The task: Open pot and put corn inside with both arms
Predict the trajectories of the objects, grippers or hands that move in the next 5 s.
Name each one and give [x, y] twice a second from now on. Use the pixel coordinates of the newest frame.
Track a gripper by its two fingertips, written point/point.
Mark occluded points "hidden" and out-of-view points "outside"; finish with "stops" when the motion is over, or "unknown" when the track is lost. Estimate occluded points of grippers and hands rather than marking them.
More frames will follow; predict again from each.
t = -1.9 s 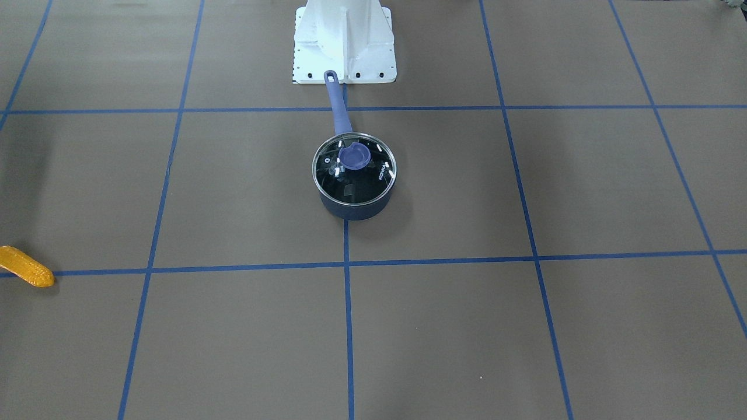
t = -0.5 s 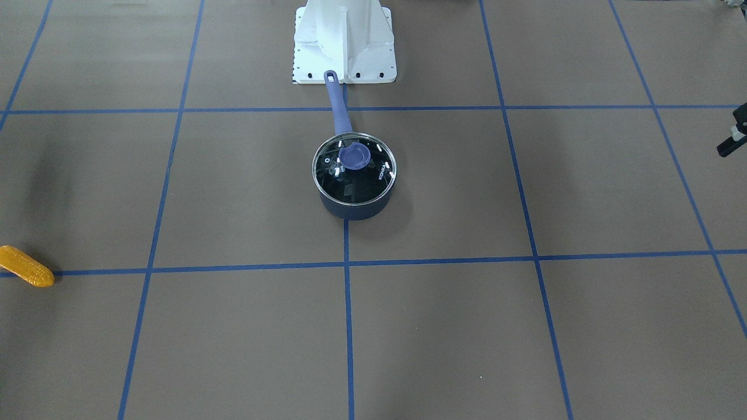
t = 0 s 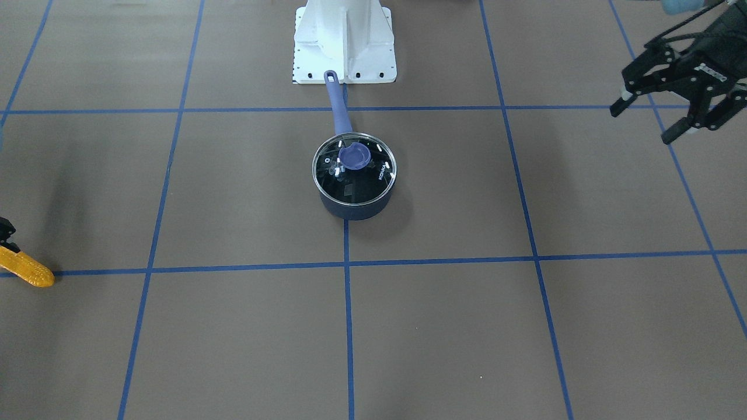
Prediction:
yellow corn cob: [26, 266] [26, 266] [26, 266] [26, 266] [26, 266] [24, 268] [21, 272] [19, 275] [13, 264] stops
robot's left gripper: [662, 141]/[614, 115] [556, 107]/[510, 84] [485, 96]/[438, 77] [456, 90]/[408, 73] [453, 89]/[406, 73] [452, 89]/[405, 73] [441, 90]/[394, 74] [412, 103]/[365, 90] [389, 129]/[343, 119] [383, 151]/[337, 142] [379, 176]/[335, 166]
robot's right gripper: [13, 251]/outside [26, 253]/outside [29, 254]/outside [31, 252]/outside [32, 256]/[1, 281] [34, 259]/[13, 277] [36, 264]/[20, 277] [27, 266]/[10, 280] [16, 252]/outside [14, 243]/outside [9, 242]/outside

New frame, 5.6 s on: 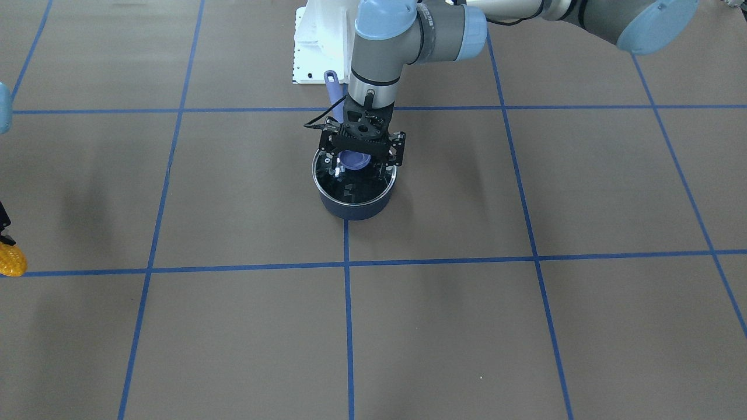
glass lid with blue knob: [354, 167] [354, 167] [354, 167] [354, 167] [354, 167] [355, 166] [357, 165] [399, 173] [455, 185] [505, 195] [542, 203]
yellow corn cob: [8, 258] [5, 261] [16, 259] [29, 256] [46, 252] [81, 243] [117, 233] [172, 218] [232, 201] [282, 188] [307, 183]
robot's left gripper: [379, 177]/[336, 167] [381, 171]/[338, 161] [376, 164]/[334, 154] [376, 164]/[335, 154] [372, 165]/[336, 156] [369, 165]/[339, 157] [370, 162]/[340, 154] [401, 158]/[370, 148] [459, 175]/[428, 163] [535, 194]/[503, 180] [592, 214]/[561, 198]
robot's right gripper: [9, 242]/outside [4, 245]/outside [3, 246]/outside [17, 243]/outside [53, 243]/[32, 257] [79, 240]/[58, 253] [125, 225]/[105, 237] [175, 208]/[156, 218] [243, 191]/[224, 200] [296, 174]/[278, 181] [330, 166]/[313, 172]

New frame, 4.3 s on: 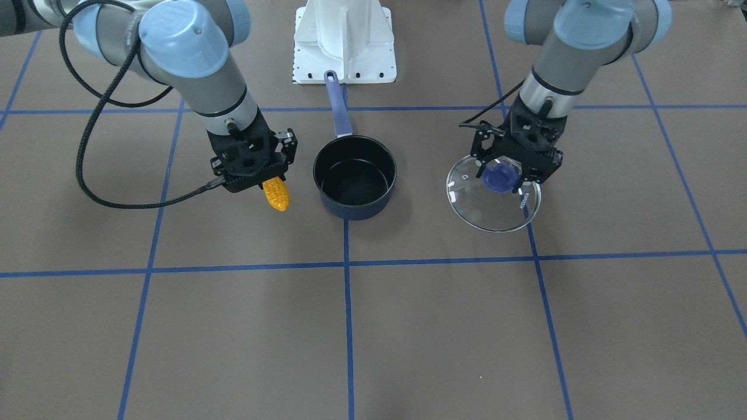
glass lid with blue knob: [494, 192] [530, 201] [567, 209] [603, 217] [608, 216] [613, 215] [617, 212] stops
yellow corn cob: [274, 189] [300, 184] [325, 180] [350, 175] [351, 179] stops
robot's left gripper: [513, 190]/[481, 176] [579, 207]/[548, 192] [611, 221]/[581, 204] [624, 219]/[595, 203] [626, 218]/[597, 201] [632, 217]/[605, 200] [637, 213]/[611, 197] stops
robot's right gripper: [282, 179]/[264, 186] [320, 166]/[303, 173] [348, 167]/[332, 173] [355, 169]/[340, 175] [361, 167]/[344, 173] [372, 162]/[332, 177] [367, 168]/[325, 183] [365, 169]/[322, 185] stops

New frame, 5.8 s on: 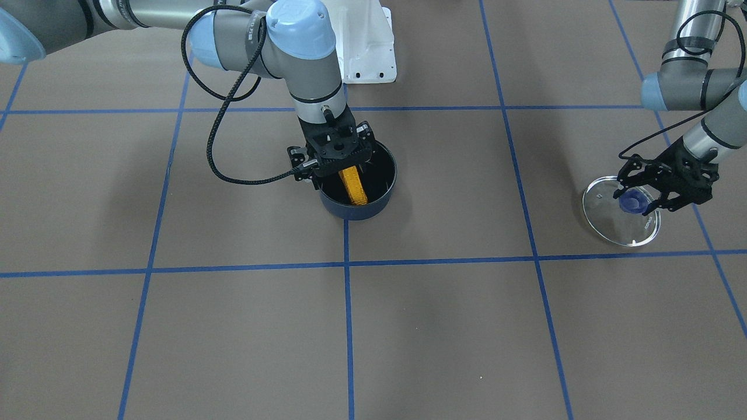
robot's left gripper: [642, 212]/[615, 197] [643, 213]/[613, 195] [637, 211]/[606, 189] [650, 216]/[615, 192] [724, 241]/[679, 216] outside outside outside outside outside outside
robot's right gripper: [362, 172]/[318, 188] [358, 175]/[315, 191] [317, 190]/[272, 210] [234, 223]/[185, 246] [133, 265]/[76, 285] outside outside outside outside outside outside

